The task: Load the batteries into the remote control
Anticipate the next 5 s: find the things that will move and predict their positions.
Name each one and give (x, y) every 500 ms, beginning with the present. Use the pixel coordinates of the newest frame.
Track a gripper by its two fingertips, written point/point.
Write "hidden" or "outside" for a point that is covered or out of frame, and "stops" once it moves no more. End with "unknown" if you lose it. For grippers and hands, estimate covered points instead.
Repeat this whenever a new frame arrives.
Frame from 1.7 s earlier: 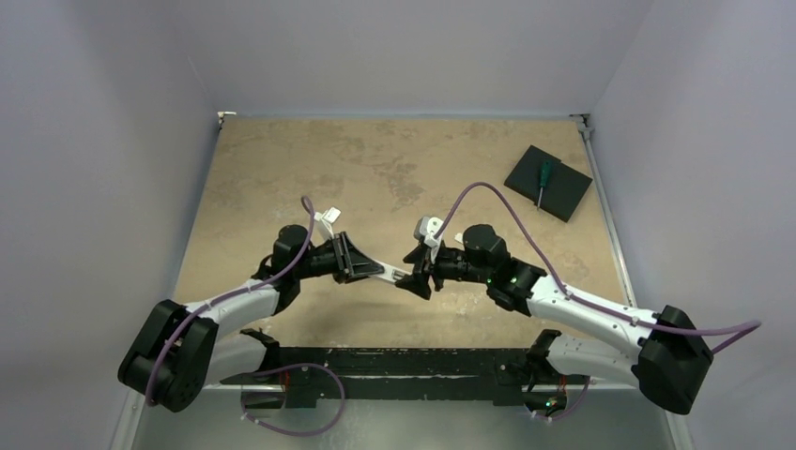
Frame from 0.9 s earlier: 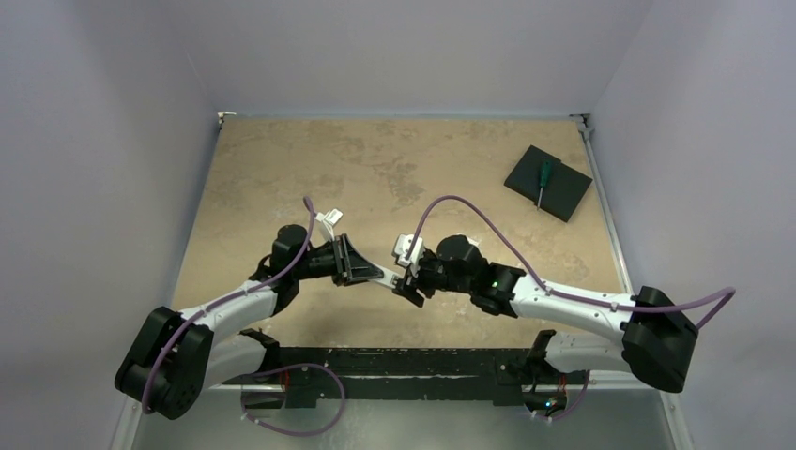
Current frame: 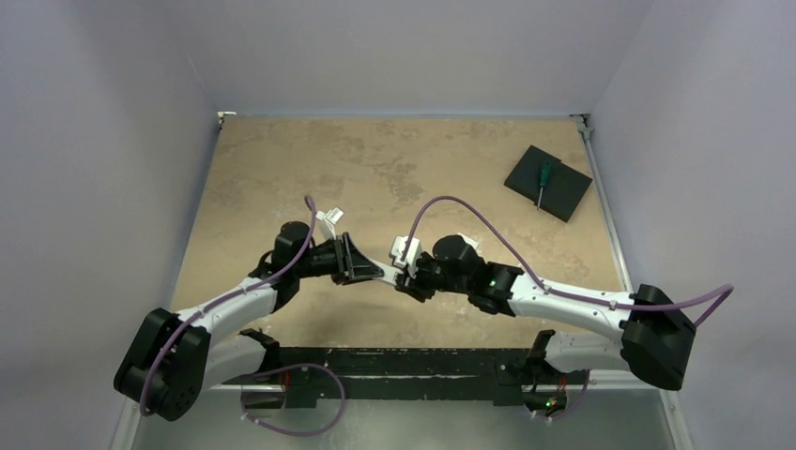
robot's left gripper: (378, 274)/(383, 271) (365, 275)/(375, 271) (347, 265)/(361, 261) (344, 262)/(358, 258) (344, 262)/(358, 258) (344, 262)/(358, 259) (346, 263)/(360, 261) stops
robot's right gripper: (396, 286)/(401, 272) (400, 287)/(405, 273) (405, 295)/(409, 281) (402, 297)/(406, 284) (398, 297)/(403, 276) (405, 286)/(412, 264) (428, 263)/(437, 245) (435, 256)/(444, 239) (439, 259)/(447, 244) (440, 258)/(446, 247) (441, 258)/(443, 253)

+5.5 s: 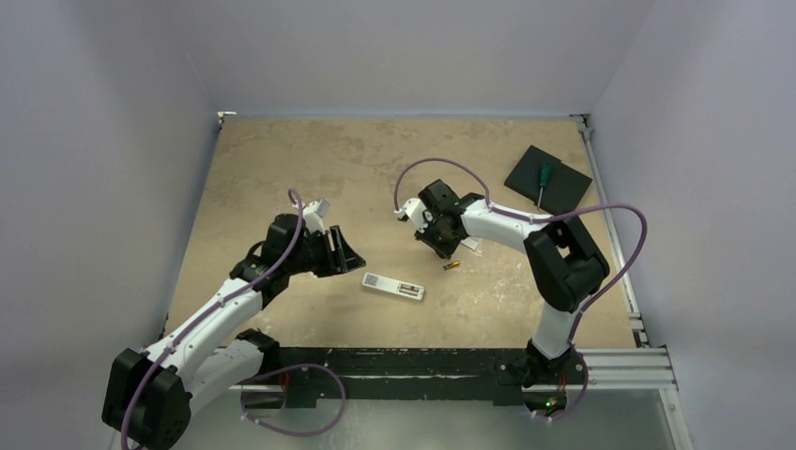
robot's right gripper: (442, 254)/(444, 252) (430, 252)/(431, 249) (420, 268)/(421, 265) (416, 284)/(417, 281) (414, 289)/(415, 286) (413, 291)/(415, 286) (412, 292)/(414, 285) (411, 291)/(414, 282) stops

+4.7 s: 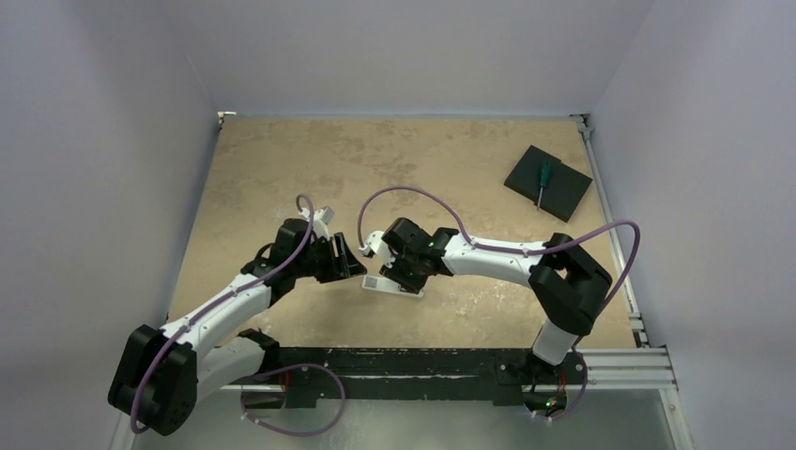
robot's left gripper: (352, 272)/(365, 269) (352, 272)/(365, 269) (352, 272)/(365, 269) (352, 274)/(366, 271) (353, 278)/(367, 274) (361, 280)/(371, 278) stops
robot's right gripper: (407, 288)/(410, 279) (406, 289)/(410, 279) (402, 284)/(408, 272) (403, 284)/(412, 274) (410, 285)/(420, 279) (418, 279)/(427, 276) (417, 280)/(426, 278) (419, 281)/(426, 280) stops

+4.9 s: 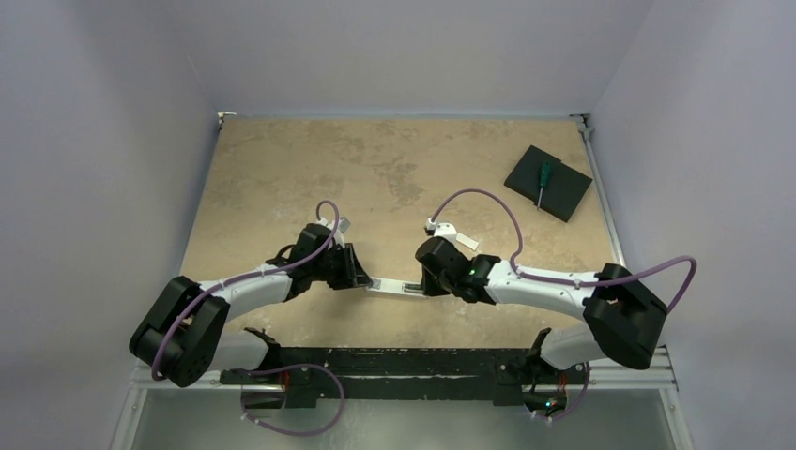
robot's left gripper: (367, 282)/(371, 281) (367, 282)/(371, 281) (367, 282)/(371, 281) (368, 280)/(372, 280) (367, 280)/(372, 280) (362, 284)/(369, 283) (367, 287)/(376, 284) (372, 292)/(381, 289) (374, 294)/(383, 291) (377, 288)/(387, 284) (380, 283)/(390, 280)
robot's right gripper: (422, 284)/(426, 284) (421, 285)/(423, 285) (419, 283)/(420, 282) (416, 280)/(417, 280) (417, 280)/(419, 280) (419, 271)/(422, 270) (424, 265)/(424, 264) (423, 262)/(423, 262) (422, 269)/(422, 269) (422, 273)/(422, 273) (419, 284)/(420, 284)

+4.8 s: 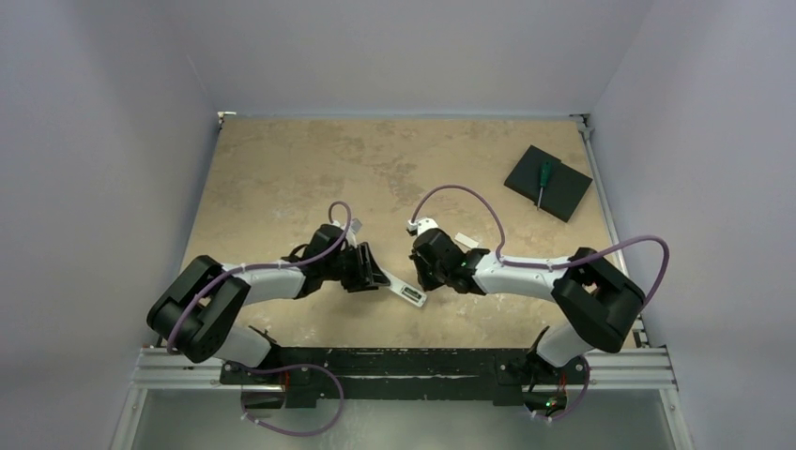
white remote control: (399, 287) (400, 287) (404, 286) (411, 290) (419, 296) stops
robot's left gripper: (379, 285)/(389, 281) (383, 281)/(393, 278) (396, 278)/(405, 276) (411, 280)/(421, 278) (423, 284)/(433, 284) (427, 285)/(438, 286) (412, 277)/(425, 280) (404, 273)/(418, 276) (396, 279)/(409, 282) (385, 283)/(400, 287) (382, 287)/(397, 290)
robot's right gripper: (420, 280)/(420, 279) (420, 294)/(420, 294) (420, 292)/(420, 292) (425, 288)/(425, 288) (427, 288)/(429, 288) (428, 289)/(434, 286) (429, 280)/(440, 275) (446, 277)/(451, 275) (462, 281)/(462, 281) (461, 284)/(461, 284) (455, 284)/(455, 284)

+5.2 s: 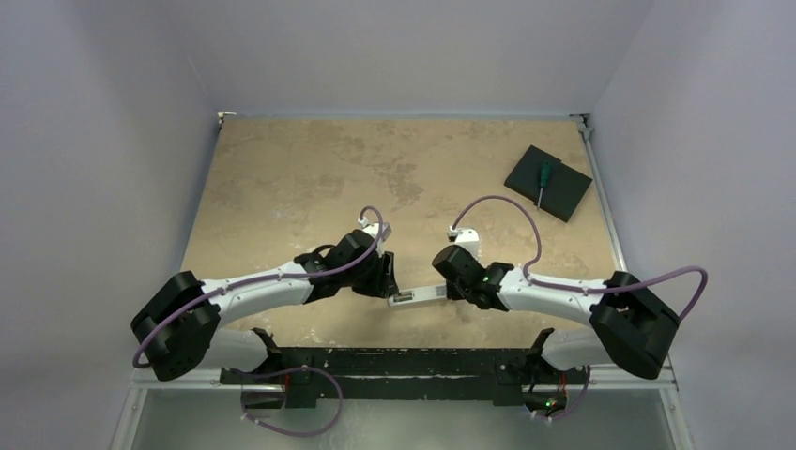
robot's right gripper: (452, 286)/(452, 286) (439, 294)/(439, 294) (437, 285)/(441, 284) (435, 264)/(449, 259) (435, 258)/(453, 252) (436, 261)/(457, 263) (439, 257)/(455, 263) (442, 261)/(456, 267) (445, 262)/(456, 266) (450, 262)/(454, 264) (452, 259)/(455, 259)

